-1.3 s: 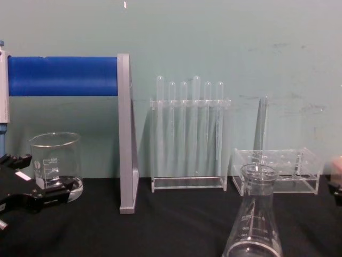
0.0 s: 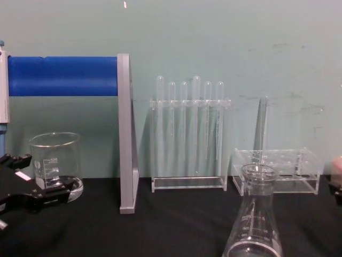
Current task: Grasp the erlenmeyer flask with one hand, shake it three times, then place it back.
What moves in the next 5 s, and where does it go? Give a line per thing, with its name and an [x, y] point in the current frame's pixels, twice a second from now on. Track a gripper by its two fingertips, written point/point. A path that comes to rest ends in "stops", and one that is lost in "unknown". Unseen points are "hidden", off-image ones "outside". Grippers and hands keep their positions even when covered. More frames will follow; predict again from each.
glass erlenmeyer flask: [254, 231] [254, 231] [254, 231] [254, 231] [254, 231] [254, 231] [255, 230] [257, 228] [259, 220] [267, 185] [270, 164]
robot's right gripper: [333, 184]/outside [328, 184]/outside [305, 204]/outside [263, 215]/[298, 189] [237, 200]/[273, 178] [228, 189]/[265, 171] [229, 189]/[265, 171] [236, 184]/[257, 174] [241, 175]/[258, 167] [253, 126]/[271, 119] [258, 113]/[276, 107]

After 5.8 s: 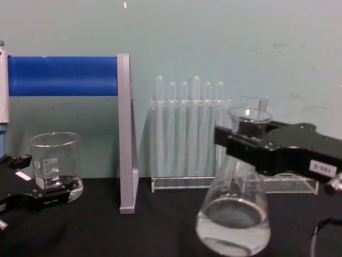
glass erlenmeyer flask: [237, 185] [208, 204] [234, 190] [282, 167] [308, 158] [292, 163] [250, 183] [228, 199] [243, 185] [279, 168] [317, 153]
robot's right gripper: [219, 130]/[238, 122] [185, 146]/[205, 135] [212, 136]/[230, 127] [266, 121]/[284, 114] [295, 114]/[313, 109] [276, 117]/[294, 112] [231, 130]/[250, 122] [203, 144]/[222, 134] [220, 134]/[238, 125] [266, 118]/[284, 112] [305, 108]/[324, 104]

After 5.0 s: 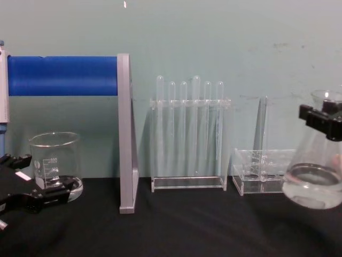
glass erlenmeyer flask: [317, 153] [318, 152] [274, 164] [246, 180] [236, 185] [268, 170] [313, 150] [328, 147] [300, 156] [281, 164] [277, 176]
robot's right gripper: [305, 108]/[324, 104] [306, 108]/[325, 103] [260, 116]/[278, 110] [224, 127]/[243, 119] [210, 133]/[229, 123] [250, 116]/[268, 109] [298, 105]/[316, 100] [317, 103]/[336, 98] [286, 110]/[304, 105] [263, 118]/[281, 111] [261, 125]/[279, 118]

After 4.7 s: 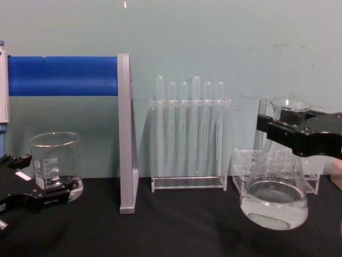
glass erlenmeyer flask: [277, 167] [277, 183] [275, 202] [273, 219] [271, 227] [270, 231] stops
robot's right gripper: [262, 118]/[280, 112] [259, 135]/[277, 128] [254, 162]/[272, 154] [253, 175]/[270, 166] [251, 181]/[268, 173] [249, 186]/[266, 178] [249, 186]/[266, 177] [240, 189]/[275, 172] [239, 191]/[278, 172] [266, 208]/[303, 185] [321, 218]/outside

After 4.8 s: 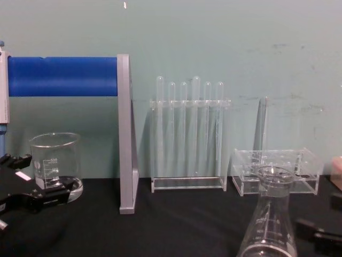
robot's right gripper: [300, 224]/[334, 198] [341, 191]/outside [328, 169]/outside [325, 169]/outside stops

